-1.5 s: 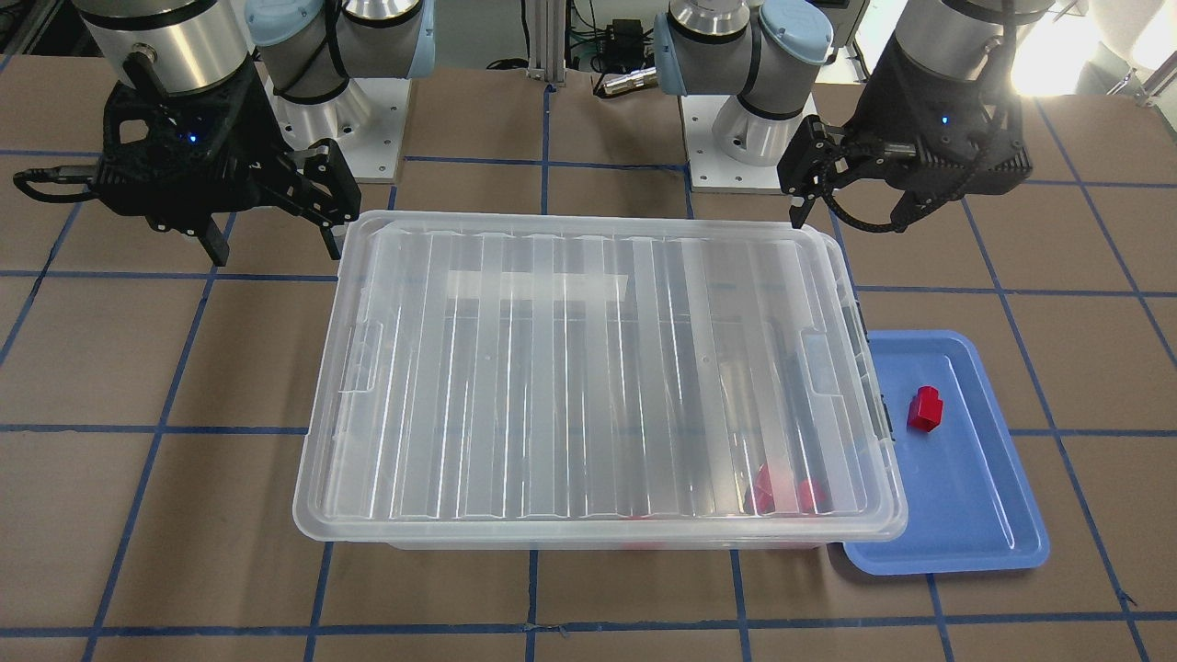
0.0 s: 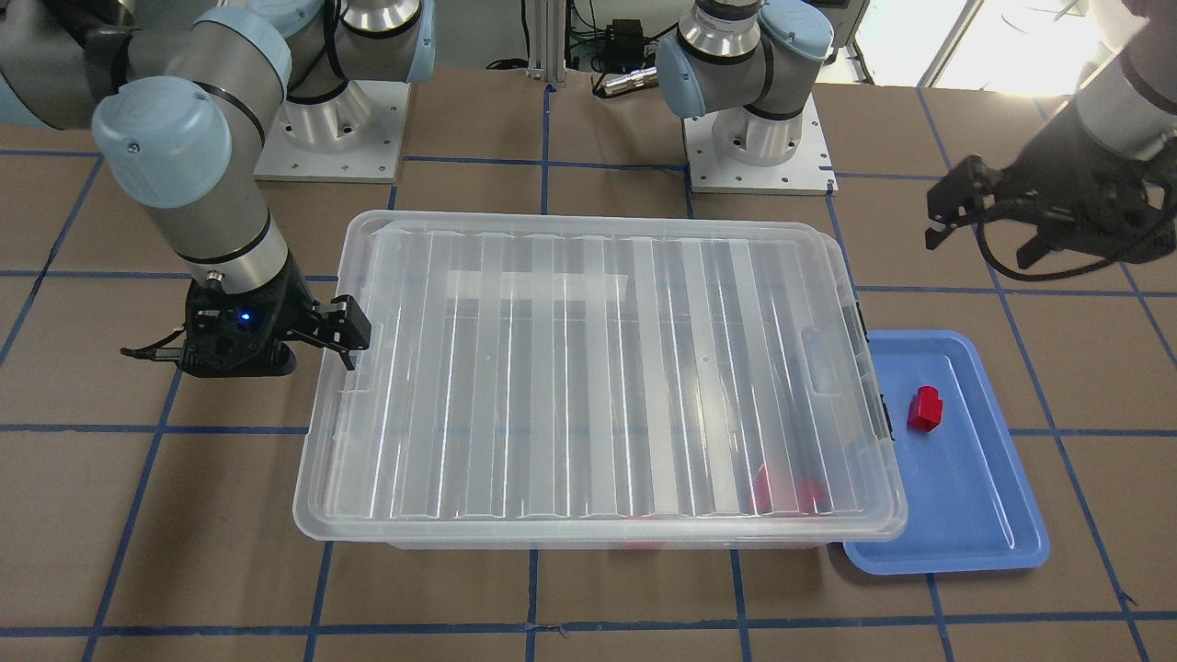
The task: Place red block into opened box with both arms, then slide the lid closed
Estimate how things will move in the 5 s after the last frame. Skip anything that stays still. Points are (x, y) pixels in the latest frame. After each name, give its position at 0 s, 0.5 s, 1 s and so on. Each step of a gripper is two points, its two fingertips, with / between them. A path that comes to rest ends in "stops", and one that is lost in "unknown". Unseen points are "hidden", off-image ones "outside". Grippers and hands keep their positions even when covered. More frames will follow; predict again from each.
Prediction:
clear plastic lid: (596, 373) (557, 375) (518, 376) (483, 377) (457, 376) (435, 375) (423, 376) stops
red block: (925, 408) (925, 408) (925, 408) (928, 409) (942, 411) (949, 400) (942, 361) (914, 342) (853, 353) (792, 363) (748, 371)
robot's left gripper: (1012, 263)/(928, 245) (1032, 369)/(962, 348) (994, 397)/(932, 376) (954, 418)/(895, 396) (934, 425)/(905, 414) (971, 409)/(946, 400) (969, 362)/(941, 352) (900, 350)/(871, 342) (810, 366)/(783, 359) (766, 373)/(741, 368) (759, 380)/(733, 375)
robot's right gripper: (348, 362)/(267, 364) (346, 373)/(266, 375) (297, 381)/(215, 380) (222, 381)/(138, 375) (189, 379)/(105, 370) (170, 374)/(85, 363) (152, 370)/(68, 359) (147, 366)/(61, 354) (108, 309)/(11, 297) (185, 253)/(85, 241) (316, 257)/(219, 246)

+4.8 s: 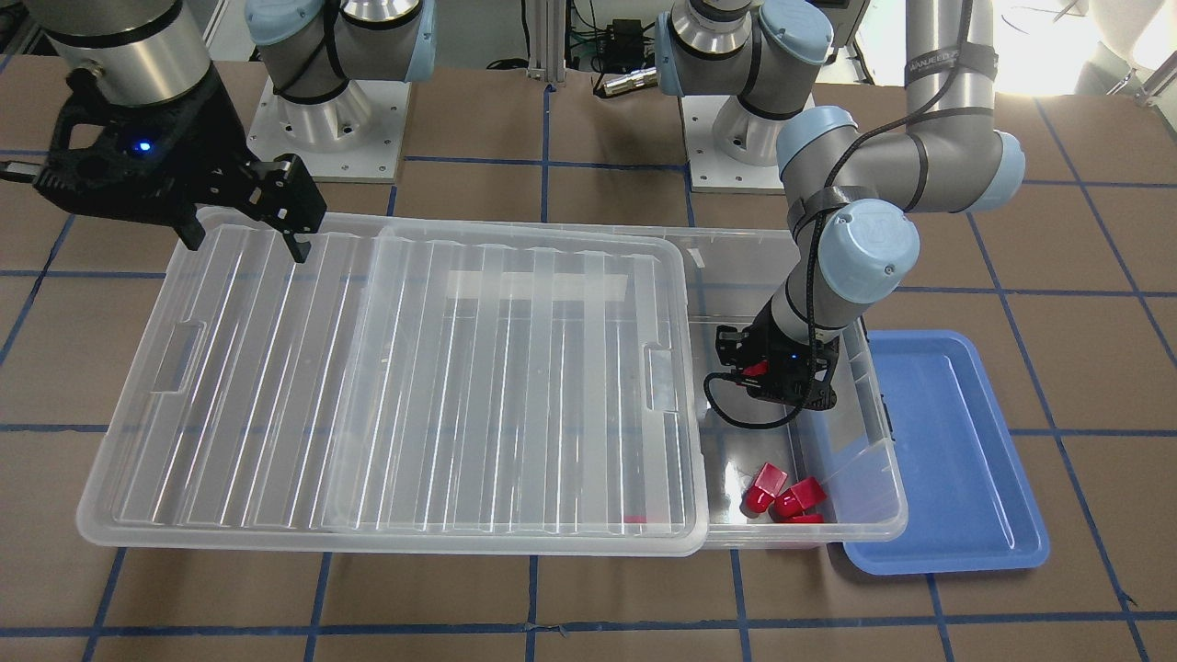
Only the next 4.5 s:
clear plastic lid: (416, 377) (416, 377) (416, 377) (425, 377) (437, 378) (452, 379) (514, 382) (569, 384) (577, 384) (584, 384)
red block: (754, 370) (738, 374) (722, 378) stops
robot's left gripper: (759, 377)/(734, 373) (769, 383)/(727, 375) (811, 383)/(742, 372) (865, 321)/(780, 312) (885, 252)/(793, 242) (875, 250)/(783, 239) (874, 252)/(782, 241) (874, 253)/(782, 242) (875, 251)/(783, 241) (879, 244)/(786, 234)
robot's right gripper: (293, 256)/(196, 243) (321, 258)/(224, 247) (260, 265)/(158, 259) (98, 283)/(3, 280) (128, 312)/(48, 308) (195, 327)/(121, 326) (266, 338)/(192, 341) (312, 340)/(236, 347) (320, 346)/(240, 355) (278, 323)/(182, 330)

